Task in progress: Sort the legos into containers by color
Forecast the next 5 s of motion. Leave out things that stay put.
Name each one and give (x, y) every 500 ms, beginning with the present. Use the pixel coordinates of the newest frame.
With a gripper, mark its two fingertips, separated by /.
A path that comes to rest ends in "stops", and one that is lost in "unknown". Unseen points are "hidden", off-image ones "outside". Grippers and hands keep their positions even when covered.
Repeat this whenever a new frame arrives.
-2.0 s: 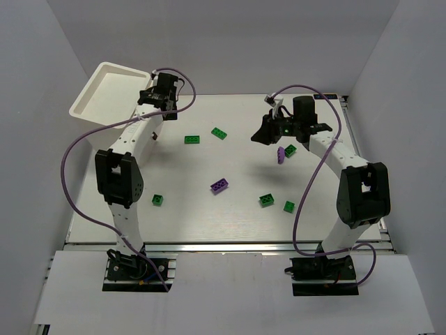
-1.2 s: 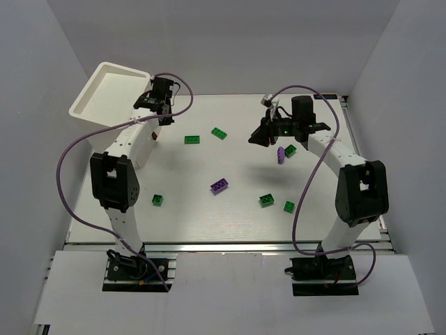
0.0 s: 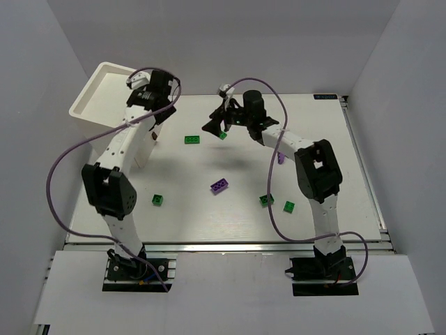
white drawer with brown handle: (134, 120) (134, 120) (134, 120) (134, 120) (134, 120) (134, 120) (134, 120) (137, 121) (154, 125) (157, 126) (157, 126)
robot's left gripper: (152, 124)/(165, 115) (157, 135)/(170, 128) (153, 128)/(165, 121) (149, 124)/(160, 118) (146, 125)/(157, 118) (147, 127)/(152, 124) (149, 129)/(149, 129) (156, 126)/(156, 126) (177, 128)/(177, 128) (180, 134)/(198, 132) (198, 135)/(219, 136)
robot's right gripper: (202, 128)/(210, 117) (234, 124)/(242, 116) (242, 122)/(249, 114) (249, 119)/(257, 112) (251, 119)/(259, 111) (252, 118)/(260, 111) (253, 118)/(261, 111) (253, 118)/(261, 111) (253, 118)/(261, 111) (252, 127)/(260, 117) (255, 134)/(261, 122)

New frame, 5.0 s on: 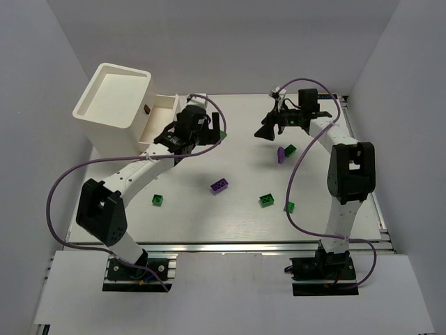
purple rectangular lego brick: (220, 186) (220, 186) (220, 186) (220, 186) (220, 186) (220, 186) (220, 186) (220, 186) hidden hidden (161, 128)
robot's left gripper: (196, 133)/(217, 134) (217, 151)/(234, 157) (229, 158)/(243, 169) (222, 170)/(236, 181) (213, 179)/(227, 190) (210, 182)/(224, 193) (212, 177)/(227, 188) (215, 177)/(227, 188) (218, 180)/(223, 184) (179, 111)/(187, 112) (157, 118)/(165, 119)
robot's right gripper: (254, 134)/(261, 123) (257, 133)/(257, 131) (266, 144)/(276, 134) (273, 146)/(284, 136) (270, 143)/(281, 135) (263, 137)/(273, 128) (263, 141)/(274, 133) (265, 142)/(276, 133) (266, 142)/(277, 133) (270, 138)/(270, 138) (262, 140)/(270, 134)

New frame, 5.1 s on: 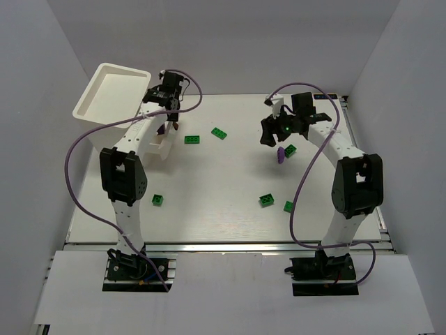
purple rounded lego piece: (281, 155) (281, 155) (281, 155) hidden hidden (224, 129) (173, 114) hidden (162, 130) hidden (146, 133)
robot's left gripper: (150, 117)/(165, 118) (165, 114)/(180, 115) (172, 128)/(188, 127) (172, 130)/(189, 128) (166, 126)/(184, 125) (158, 120)/(176, 118) (143, 122)/(162, 118) (140, 128)/(161, 123) (158, 128)/(160, 128) (184, 145)/(184, 145) (169, 133)/(185, 136)
robot's right gripper: (261, 142)/(272, 132) (272, 143)/(286, 136) (280, 156)/(290, 152) (275, 166)/(287, 162) (275, 158)/(280, 156) (217, 129)/(219, 124) (167, 120)/(170, 115) (152, 127)/(157, 120) (163, 114)/(165, 113) (254, 101)/(254, 101) (256, 117)/(256, 117)

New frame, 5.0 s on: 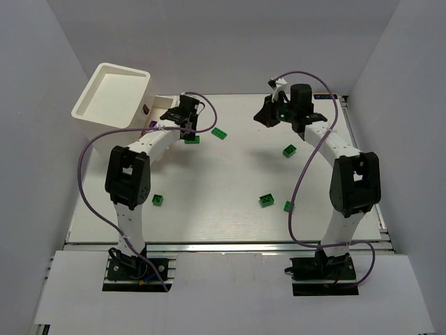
white drawer with brown handle: (156, 126) (150, 123) (145, 121) (134, 120) (130, 119) stops
purple rectangular lego brick: (156, 125) (152, 122) (148, 119) hidden hidden hidden hidden hidden hidden hidden hidden
robot's left gripper: (170, 133)/(184, 136) (171, 128)/(174, 129) (162, 124)/(178, 125) (148, 129)/(166, 130) (143, 131)/(161, 131) (148, 131)/(154, 131) (156, 128)/(165, 127) (158, 136)/(170, 133) (151, 134)/(163, 129) (150, 133)/(157, 128) (147, 136)/(156, 131)
robot's right gripper: (254, 118)/(254, 118) (262, 117)/(262, 117) (265, 116)/(265, 116) (266, 114)/(266, 114) (266, 115)/(266, 115) (265, 115)/(265, 115) (265, 115)/(265, 115) (265, 115)/(265, 115) (269, 114)/(269, 114) (272, 114)/(272, 114) (277, 117)/(277, 117)

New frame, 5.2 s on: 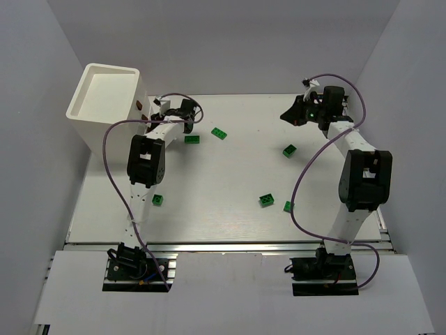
white drawer with brown handle: (135, 128) (135, 128) (135, 128) (143, 129) (156, 131) stops
robot's left gripper: (147, 133)/(153, 129) (148, 131)/(148, 131) (150, 132)/(150, 132) (166, 130)/(166, 130) (179, 131)/(190, 127) (198, 125)/(198, 125) (194, 134)/(209, 123) (187, 146)/(198, 134) (187, 140)/(191, 136) (195, 134)/(201, 131) (172, 110)/(179, 109)
robot's right gripper: (281, 116)/(281, 116) (285, 116)/(285, 116) (285, 116)/(285, 116) (285, 115)/(285, 115) (279, 119)/(285, 116) (276, 124)/(281, 121) (268, 129)/(273, 125) stops

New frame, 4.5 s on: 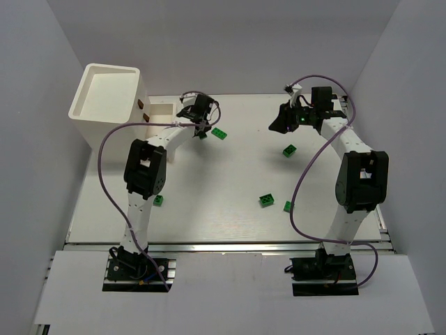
long green lego brick: (199, 135) hidden (161, 133) hidden hidden (146, 137) stops
green lego brick: (290, 151) (290, 151) (290, 151) (290, 151) (290, 151) hidden hidden (169, 128) (155, 131) (164, 130) (164, 130)
robot's left gripper: (196, 131)/(202, 129) (170, 110)/(176, 110) (152, 113)/(167, 112) (171, 123)/(171, 123) (160, 162)/(178, 158) (148, 192)/(165, 182) (144, 208)/(161, 194) (146, 210)/(163, 195) (141, 209)/(159, 194) (143, 206)/(157, 194) (151, 211)/(167, 197)
robot's right gripper: (269, 127)/(274, 124) (267, 130)/(272, 127) (268, 130)/(277, 125) (283, 142)/(299, 135) (285, 161)/(298, 151) (283, 157)/(290, 150) (217, 133)/(221, 124) (164, 133)/(169, 123) (150, 134)/(155, 123) (151, 136)/(157, 123) (205, 110)/(217, 93)

